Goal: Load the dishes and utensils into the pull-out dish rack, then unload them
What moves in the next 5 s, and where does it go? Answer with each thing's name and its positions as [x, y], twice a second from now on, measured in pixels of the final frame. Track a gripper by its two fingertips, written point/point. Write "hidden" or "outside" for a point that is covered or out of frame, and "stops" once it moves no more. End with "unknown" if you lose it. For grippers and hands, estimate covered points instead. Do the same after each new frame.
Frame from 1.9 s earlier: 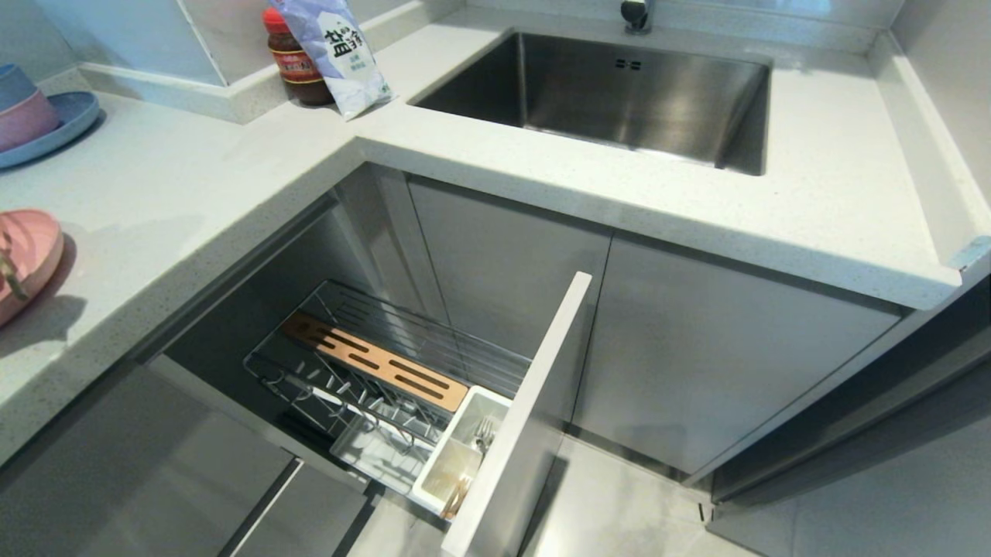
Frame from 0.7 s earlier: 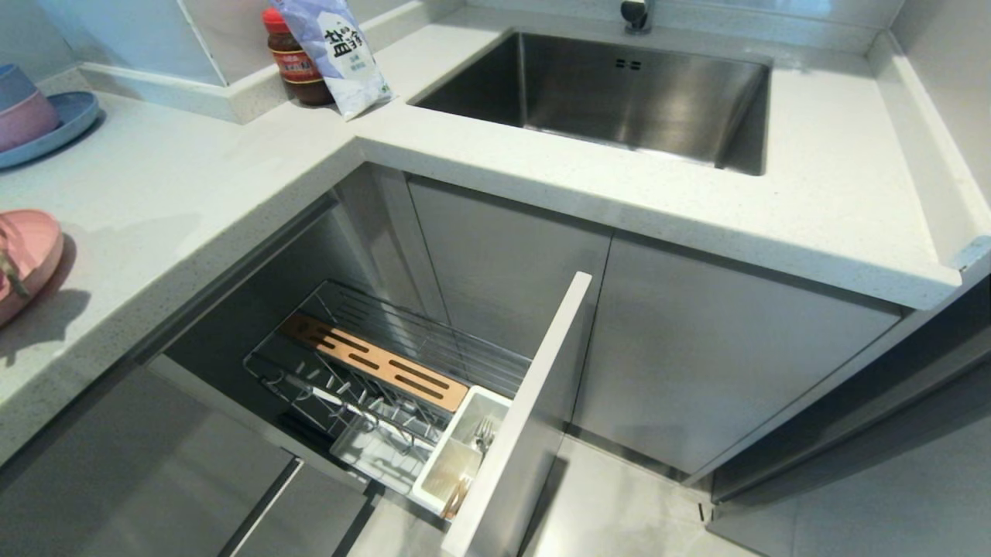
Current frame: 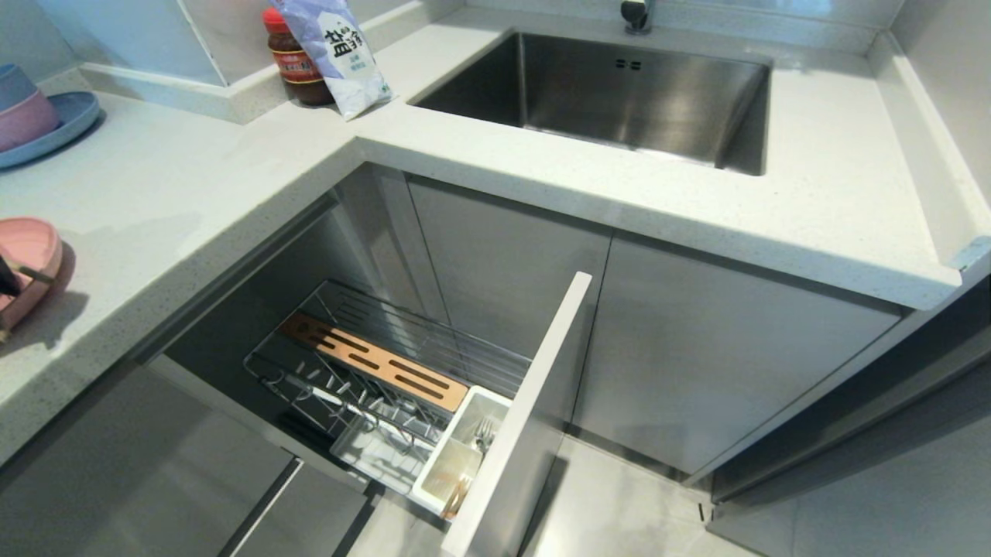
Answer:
robot's left gripper: outside/[9, 291] outside outside outside outside outside [248, 214]/[250, 213] [349, 348]/[350, 347] [357, 405]/[403, 401] [386, 447]/[460, 437] [395, 469]/[478, 461]

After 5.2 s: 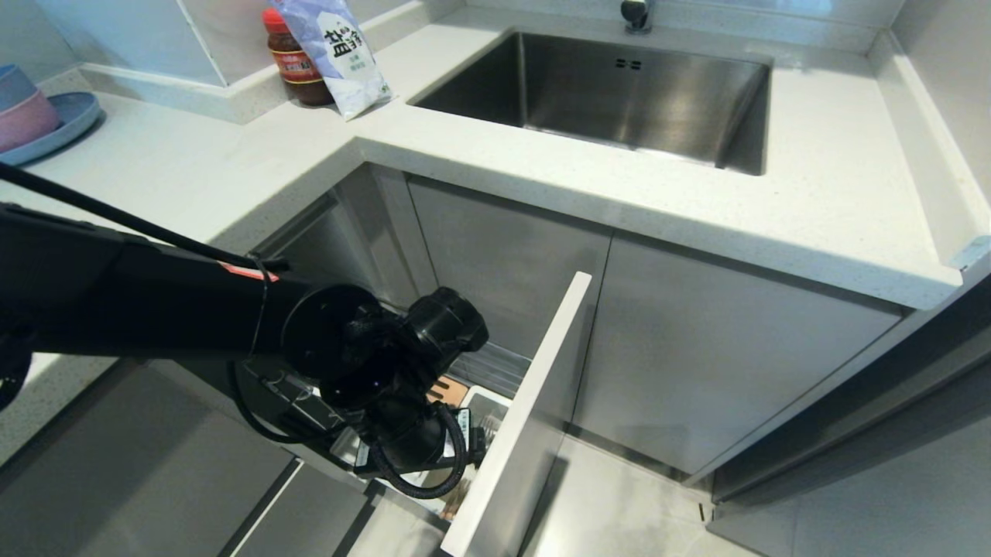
robot's left gripper: [401, 475]/[485, 467] [405, 479]/[490, 471] [392, 469]/[477, 461] [382, 455]/[468, 445] [416, 458]/[499, 438] [419, 478]/[504, 463] [403, 470]/[486, 459] [378, 461]/[462, 454] [391, 446]/[472, 431] [422, 477]/[504, 459] [418, 480]/[500, 465]

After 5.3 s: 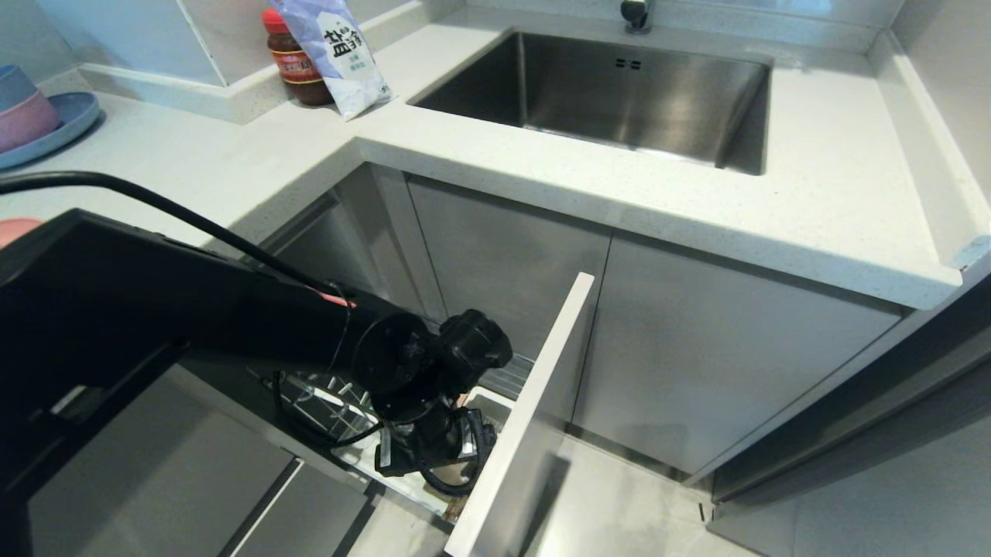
robot's left gripper: [406, 470]/[488, 457] [397, 464]/[479, 452] [383, 455]/[463, 444] [375, 467]/[457, 462] [372, 475]/[455, 472] [395, 476]/[441, 474] [432, 483]/[433, 483] [434, 471]/[435, 471] [409, 436]/[448, 428] [416, 441]/[485, 423] [417, 424]/[487, 400]

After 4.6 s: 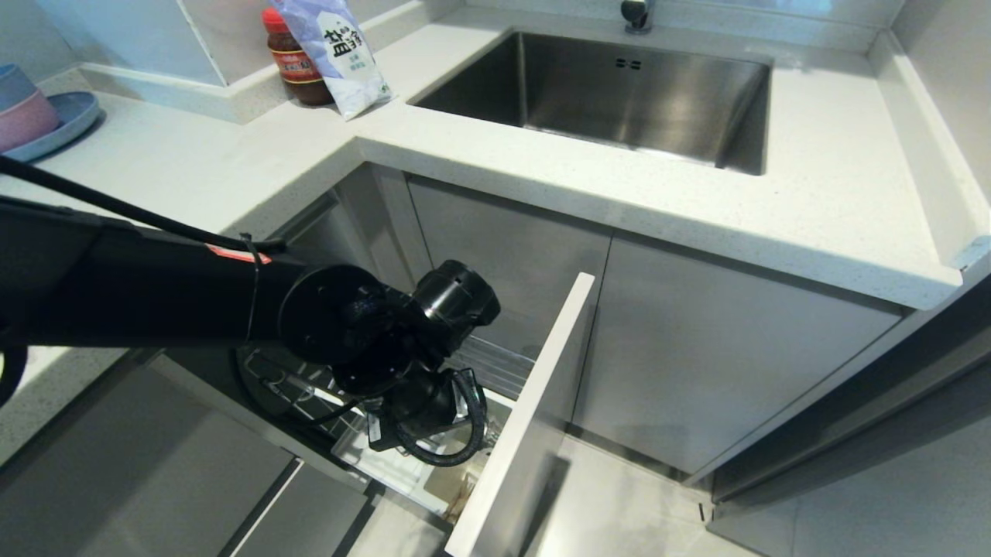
robot's left gripper: [413, 438]/[483, 418] [420, 423]/[490, 397] [423, 420]/[492, 392] [421, 419]/[491, 390] [440, 411]/[473, 398] [455, 403]/[456, 403] [438, 400]/[463, 391] [433, 397]/[485, 375] [431, 404]/[492, 379] [441, 400]/[483, 382] [462, 390]/[463, 389]

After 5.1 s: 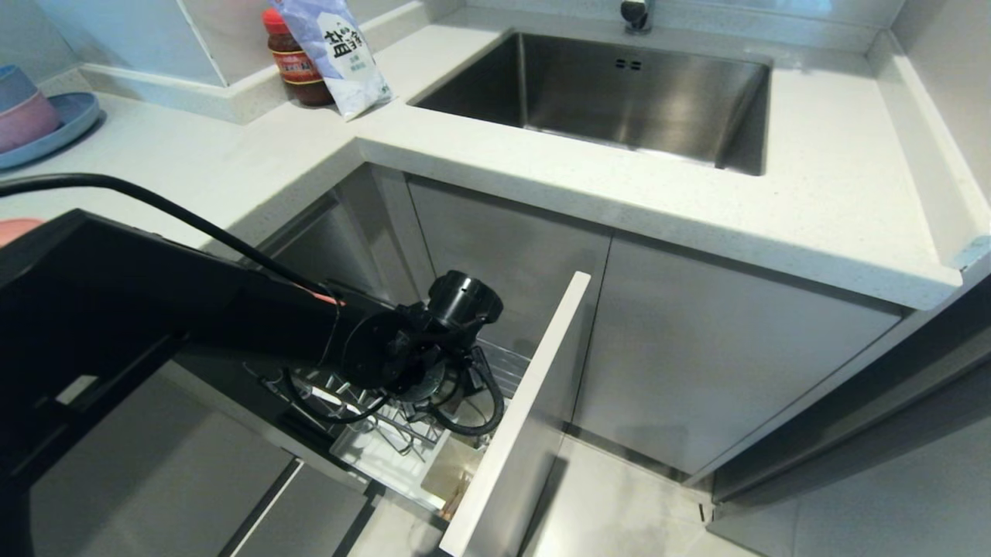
metal fork: hidden [477, 418] [472, 407] [457, 397] [414, 359] [352, 291] [290, 224] [191, 152] [71, 97] hidden hidden
robot's left gripper: [462, 390]/[463, 389] [462, 385]/[464, 385] [450, 361]/[452, 360] [433, 358]/[435, 357] [414, 339]/[416, 338] [341, 270]/[343, 269] [233, 190]/[236, 188] [88, 108]/[91, 106] outside outside outside

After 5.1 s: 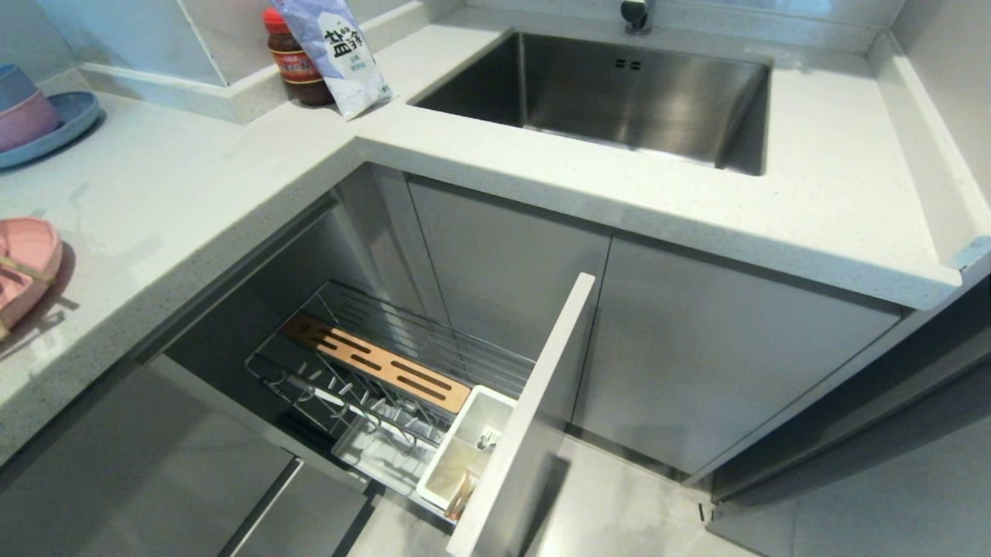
robot's left gripper: outside outside outside outside outside outside outside outside outside outside [403, 152]/[404, 152]

